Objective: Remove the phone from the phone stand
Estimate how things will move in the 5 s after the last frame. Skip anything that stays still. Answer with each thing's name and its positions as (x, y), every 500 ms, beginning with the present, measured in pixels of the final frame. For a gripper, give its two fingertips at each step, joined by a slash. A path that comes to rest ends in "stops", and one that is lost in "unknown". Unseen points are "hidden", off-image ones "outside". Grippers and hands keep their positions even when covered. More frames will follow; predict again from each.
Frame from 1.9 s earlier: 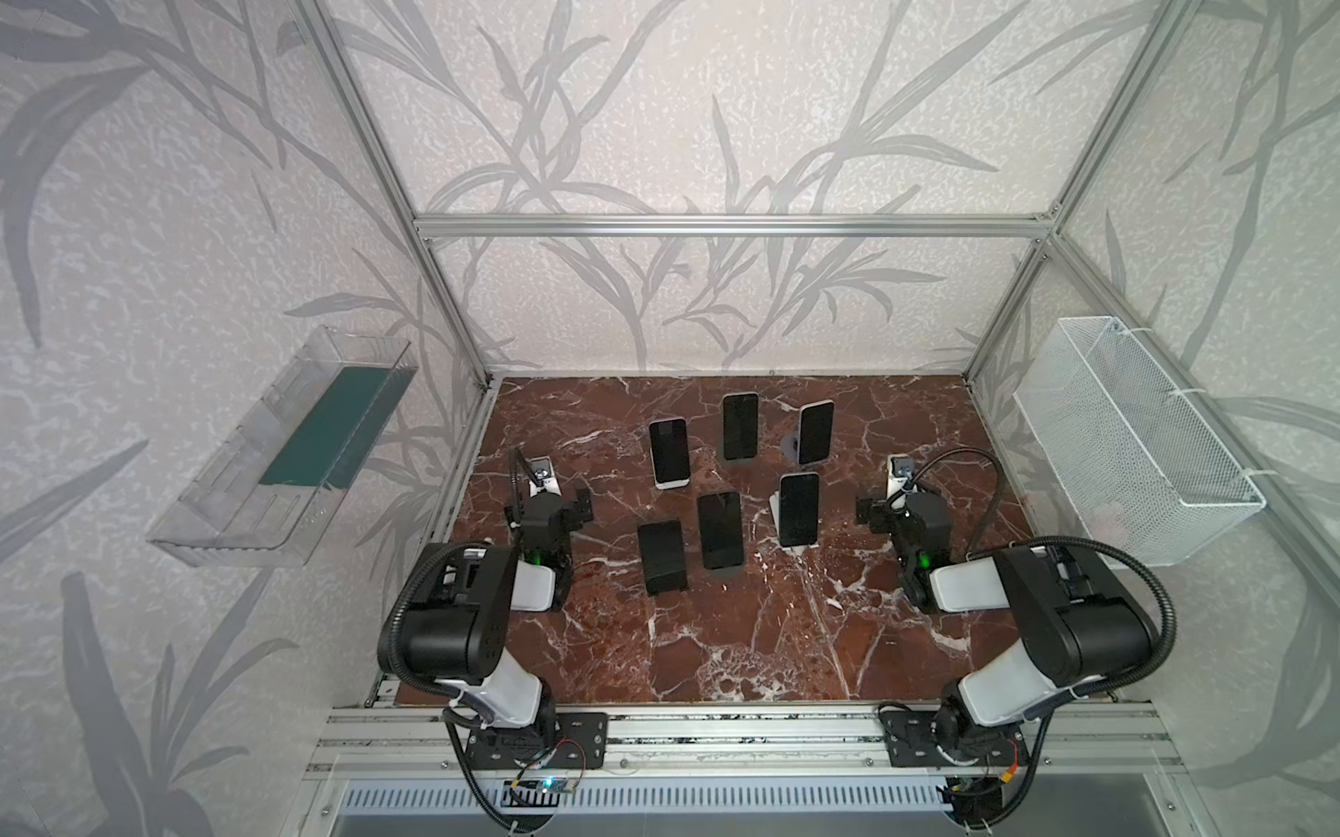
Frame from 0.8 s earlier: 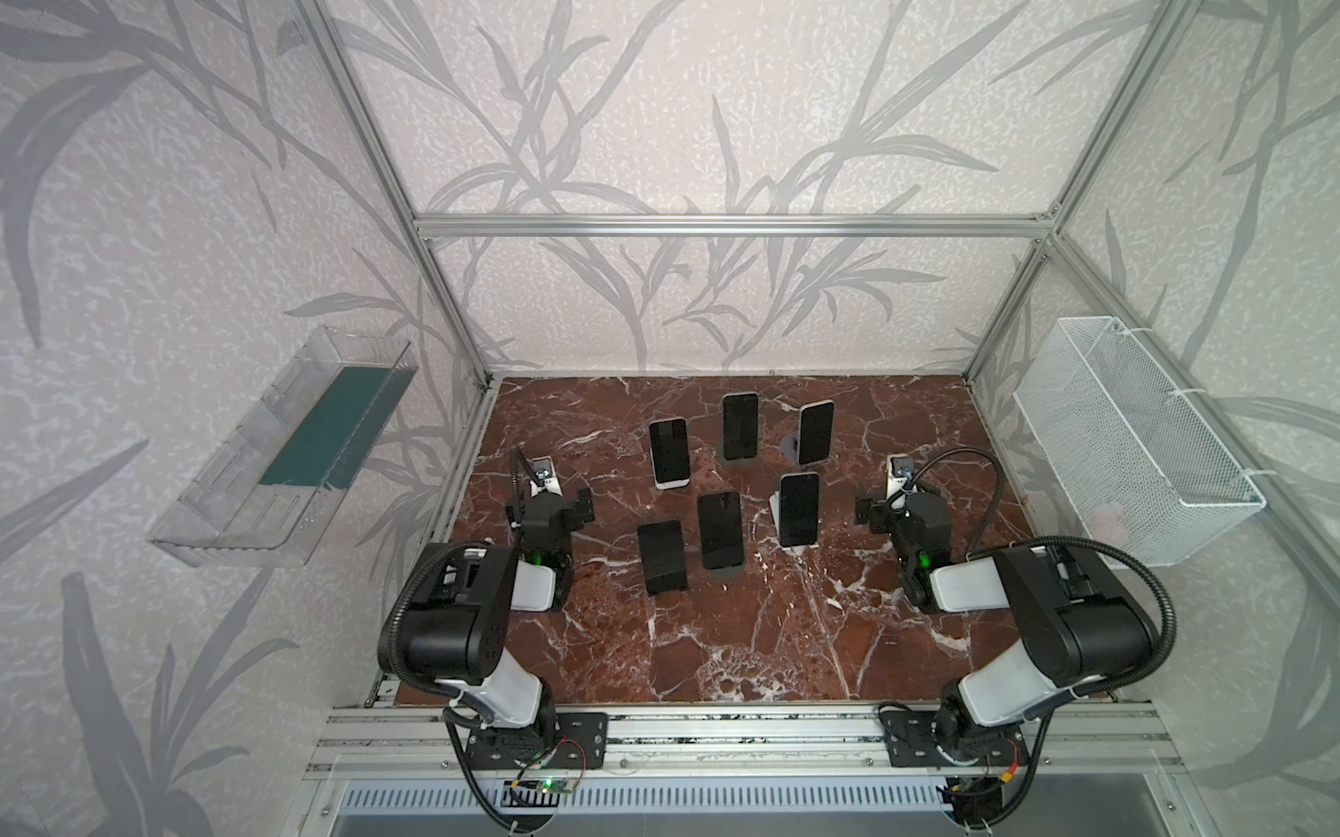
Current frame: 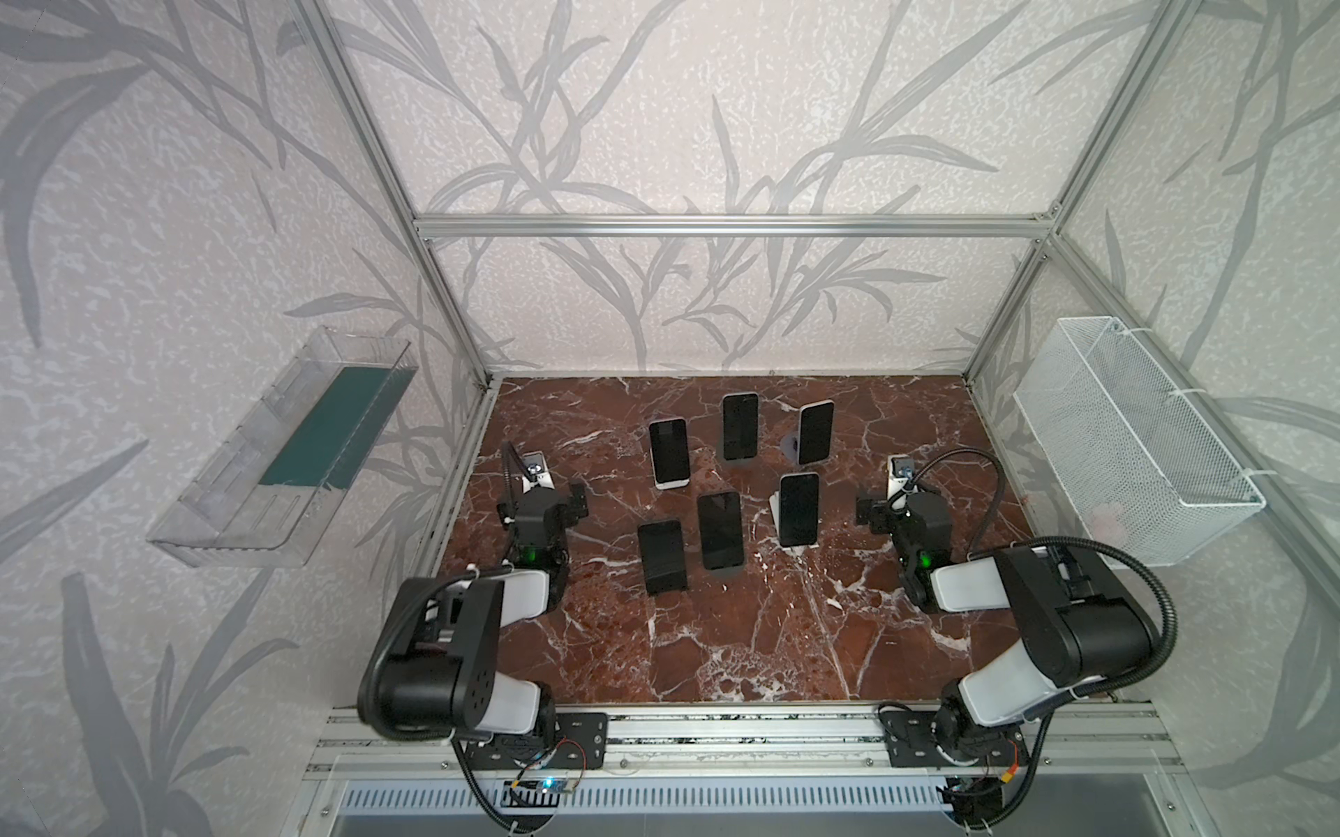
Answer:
robot's left gripper: (518, 482)/(570, 473) (466, 410)/(523, 381) (519, 414)/(550, 388) (575, 426)/(607, 407) (597, 437)/(627, 420) (620, 442)/(651, 430) stops
robot's right gripper: (861, 486)/(913, 482) (907, 390)/(962, 410) (884, 440)/(929, 463) (823, 485)/(879, 486) (794, 484)/(849, 481) (779, 494)/(831, 492) (770, 495)/(821, 488) (768, 489)/(817, 482) (771, 489)/(813, 484) (775, 487)/(814, 483) (782, 475)/(821, 469)

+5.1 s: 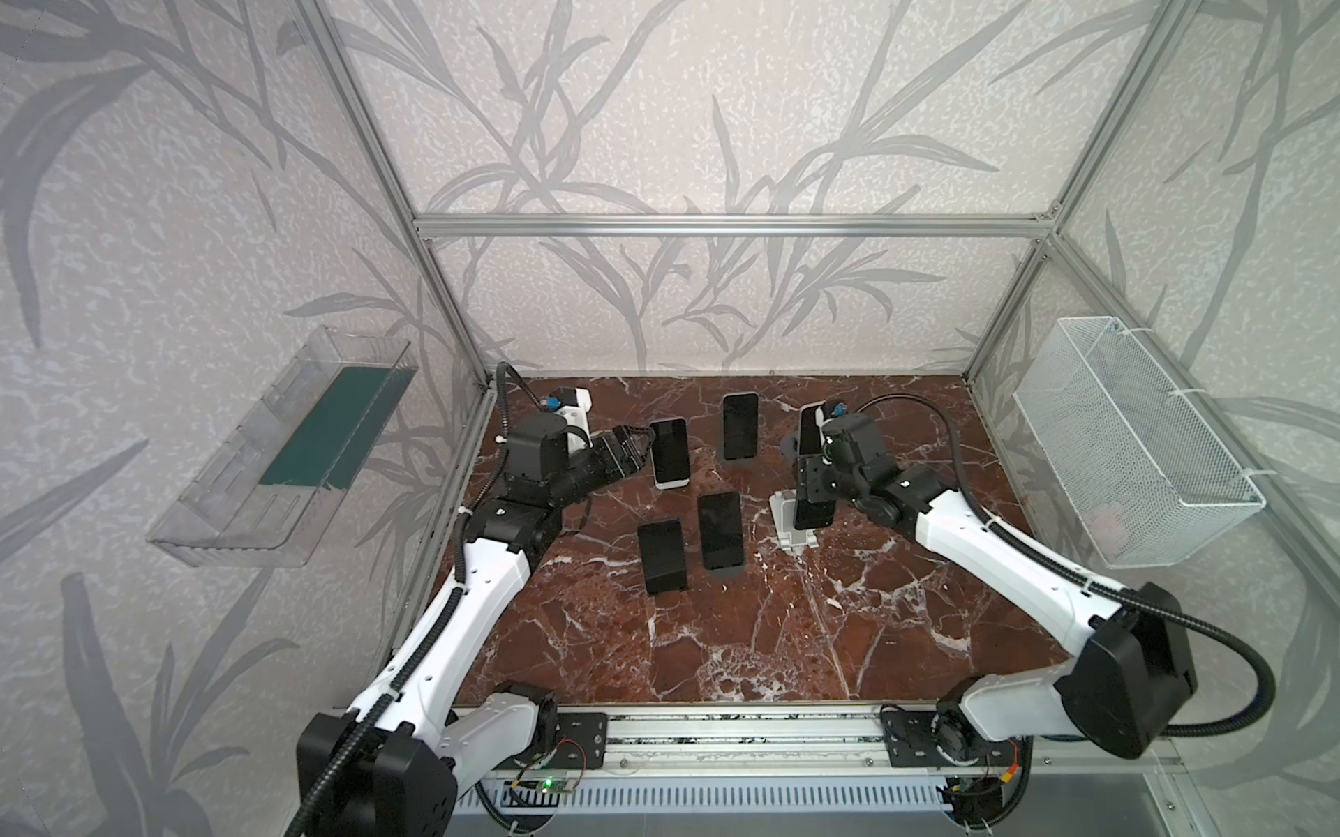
black phone with teal edge: (817, 492) (890, 504) (925, 531) (924, 498) (905, 503) (874, 550) (861, 603) (855, 615) stops
robot's right gripper: (794, 468)/(833, 464) (869, 476)/(912, 476) (908, 503)/(953, 508) (906, 468)/(950, 469) (883, 474)/(924, 472) (848, 521)/(888, 523) (833, 580)/(873, 583) (826, 591)/(865, 592) (824, 590)/(865, 592) (820, 591)/(864, 592) (812, 551)/(860, 550)

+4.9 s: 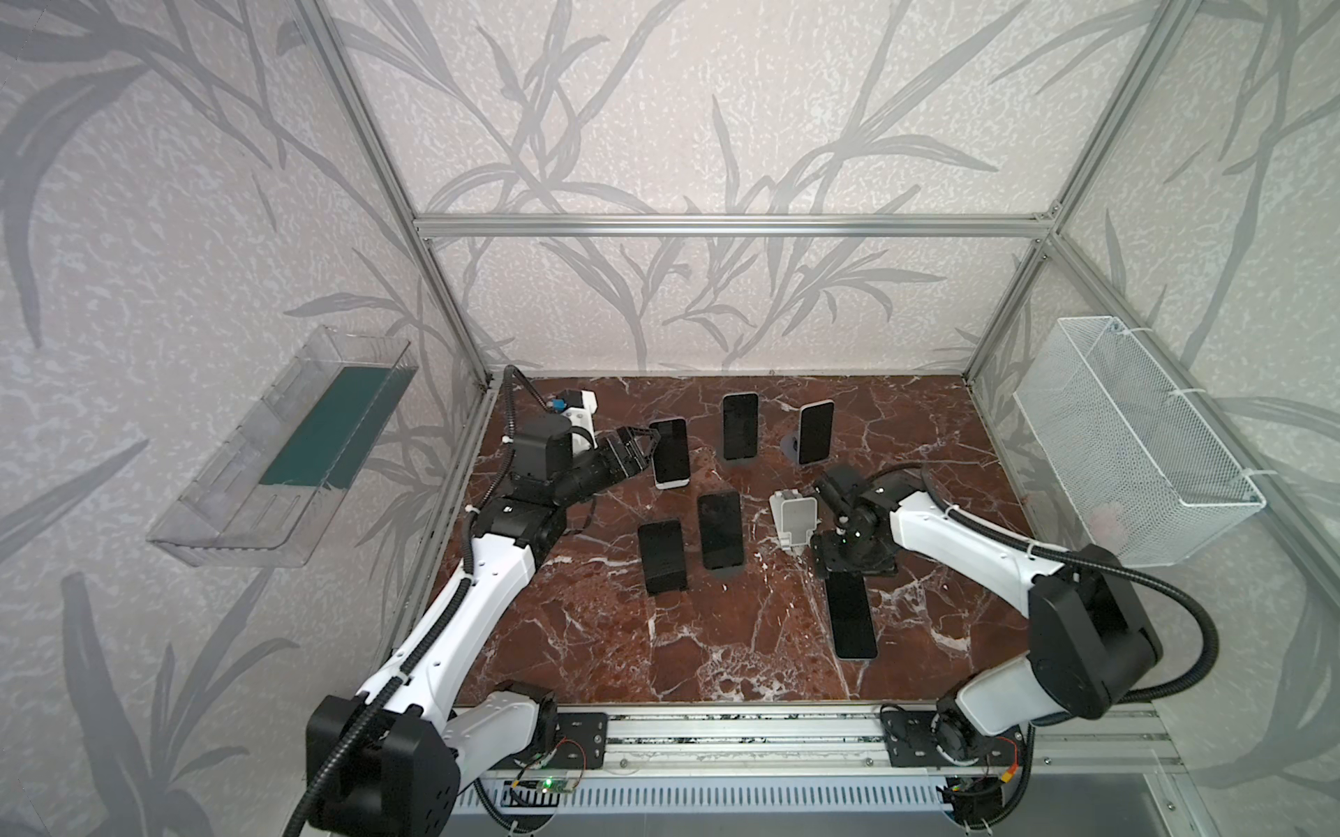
white phone stand: (794, 521) (794, 521) (794, 521) (794, 521) (811, 511) (852, 484) (881, 449) (862, 433) stops
robot's right gripper: (818, 573)/(866, 573) (804, 533)/(854, 530) (773, 507)/(825, 502) (768, 511)/(811, 506) (784, 511)/(818, 507) (850, 478)/(887, 473) (867, 442)/(900, 437) (844, 422)/(875, 419) (840, 419)/(872, 419) (849, 411)/(890, 413) (822, 387)/(870, 386)

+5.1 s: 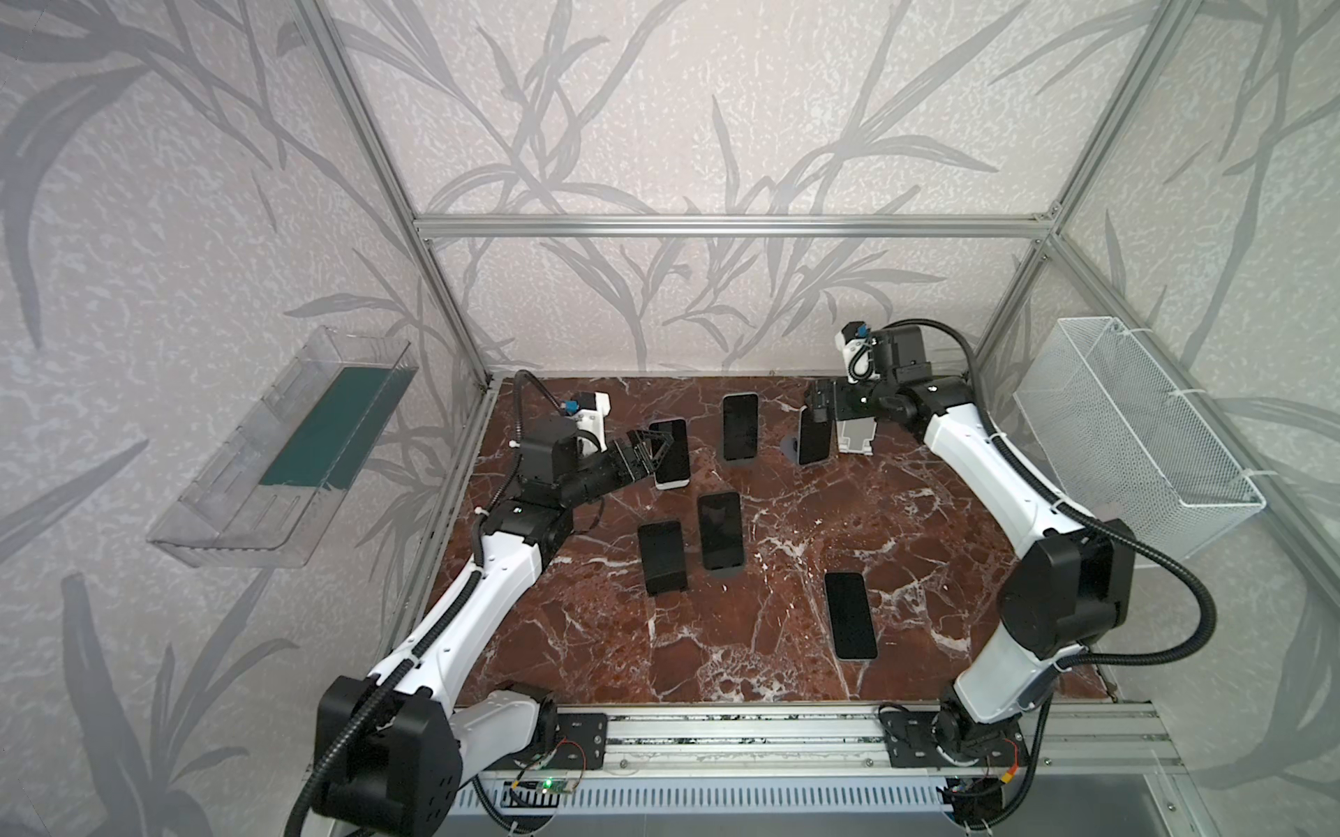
black phone with white edge: (814, 433) (814, 433) (814, 433) (818, 429) (822, 425) (823, 439) (824, 520) (830, 596) (811, 622) (791, 630) (791, 628)
robot's left gripper: (649, 448)/(674, 437) (665, 444)/(686, 438) (668, 443)/(688, 438) (668, 443)/(688, 438) (662, 443)/(685, 439) (652, 448)/(678, 442) (637, 451)/(667, 442) (636, 452)/(665, 440) (629, 451)/(659, 436) stops
robot's right gripper: (806, 396)/(853, 391) (793, 405)/(838, 399) (789, 412)/(830, 405) (790, 419)/(821, 412) (797, 417)/(830, 409) (800, 428)/(835, 418) (806, 521)/(846, 506) (809, 586)/(851, 577) (788, 609)/(830, 603) (765, 603)/(806, 598) (765, 598)/(804, 596)

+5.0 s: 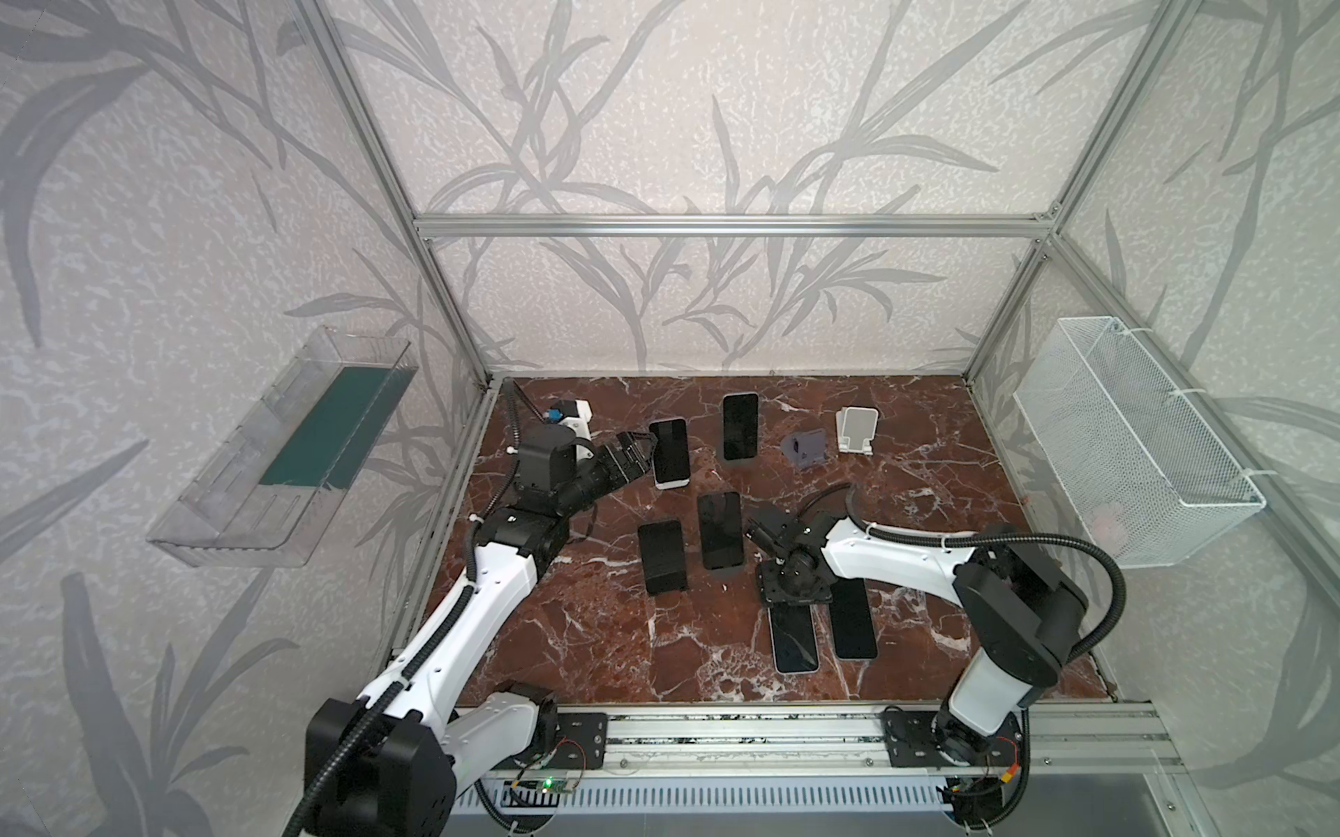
black phone with dark edge: (720, 529) (720, 529) (720, 529) (720, 529) (720, 529) (720, 529) (720, 529) (720, 529) (722, 529) (729, 519) (772, 485)
robot's right gripper: (765, 598)/(804, 596) (762, 586)/(801, 583) (762, 581)/(803, 579) (764, 586)/(804, 583) (769, 589)/(815, 584) (749, 533)/(799, 527) (717, 513)/(773, 502) (693, 519)/(746, 507) (696, 514)/(736, 505) (704, 510)/(743, 500) (738, 466)/(779, 458)

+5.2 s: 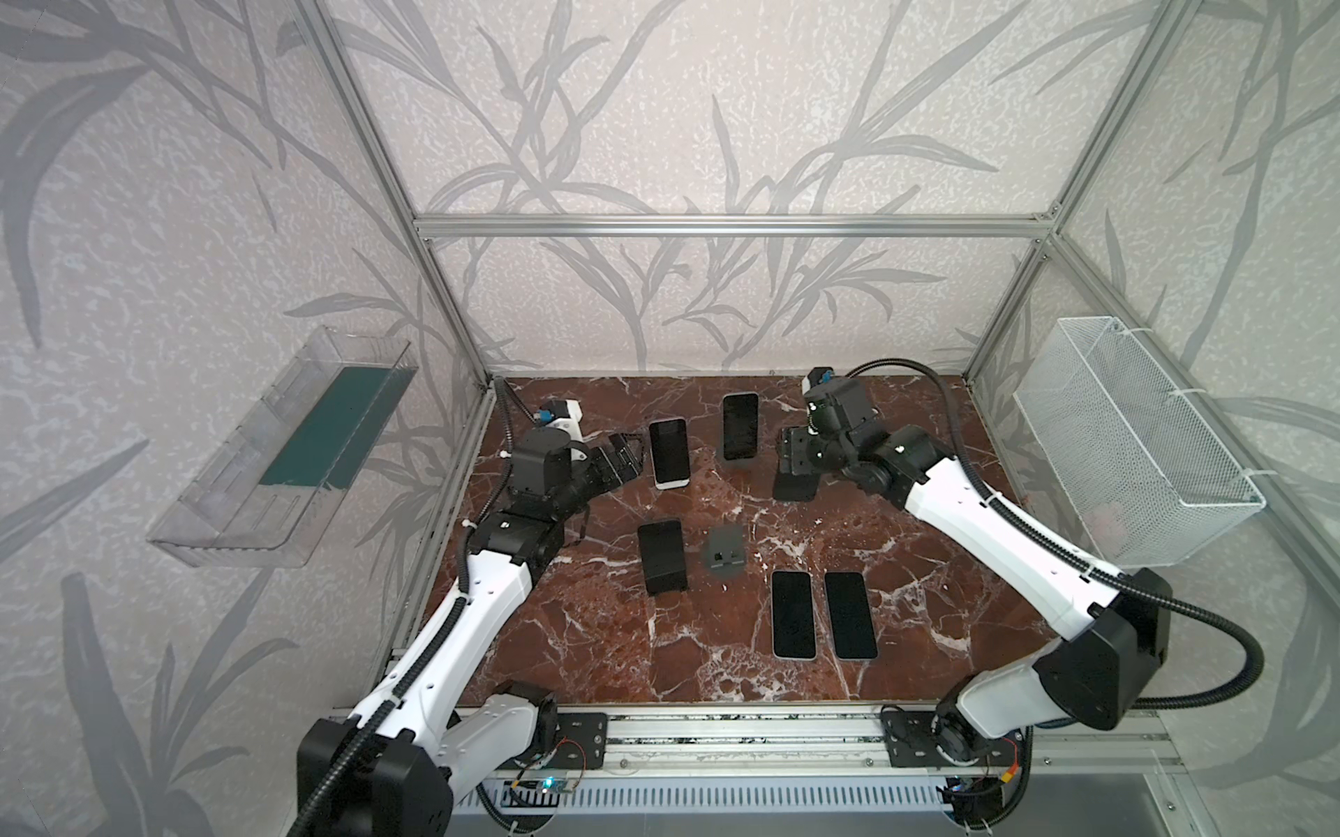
black phone with dark edge: (798, 467) (792, 486) (786, 505) (783, 517) stops
robot's left gripper: (609, 451)/(646, 436) (607, 450)/(645, 436) (606, 450)/(644, 436) (606, 450)/(644, 436) (607, 452)/(645, 438) (608, 452)/(645, 438) (608, 452)/(645, 438) (608, 452)/(645, 438) (591, 452)/(629, 436) (578, 450)/(618, 432) (580, 450)/(618, 432)
robot's right gripper: (775, 444)/(815, 442) (767, 478)/(802, 476) (764, 491)/(797, 490) (757, 496)/(790, 496) (757, 509)/(789, 508) (757, 507)/(792, 508) (762, 505)/(798, 508) (761, 506)/(801, 510) (755, 486)/(798, 489) (708, 519)/(758, 508) (709, 540)/(744, 530)

